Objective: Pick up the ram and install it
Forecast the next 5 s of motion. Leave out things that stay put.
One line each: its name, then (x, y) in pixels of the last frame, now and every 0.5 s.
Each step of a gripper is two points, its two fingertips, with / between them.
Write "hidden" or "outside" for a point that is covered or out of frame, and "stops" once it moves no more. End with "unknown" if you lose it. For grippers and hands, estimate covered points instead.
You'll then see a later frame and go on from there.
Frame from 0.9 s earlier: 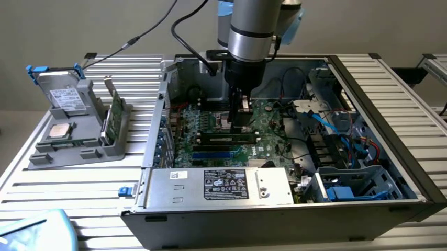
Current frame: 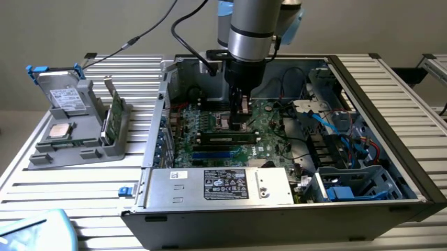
gripper: (233, 124)/(234, 130) (233, 126)/(234, 127) (234, 127)/(234, 127) (234, 127)/(234, 127) (235, 128)/(235, 128) (242, 128)/(242, 129) (244, 129)/(244, 129) (243, 129)/(243, 129) stops

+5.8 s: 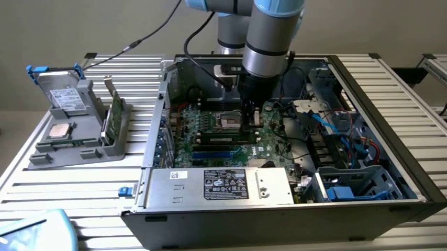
gripper: (244, 134)/(244, 134) (244, 135)/(244, 135) (244, 135)/(244, 135) (240, 132)/(240, 133) (235, 132)/(235, 133) (231, 132)/(231, 132) (230, 133)/(230, 133) (230, 135)/(230, 135) (230, 135)/(230, 135) (231, 129)/(231, 129) (232, 127)/(232, 128)

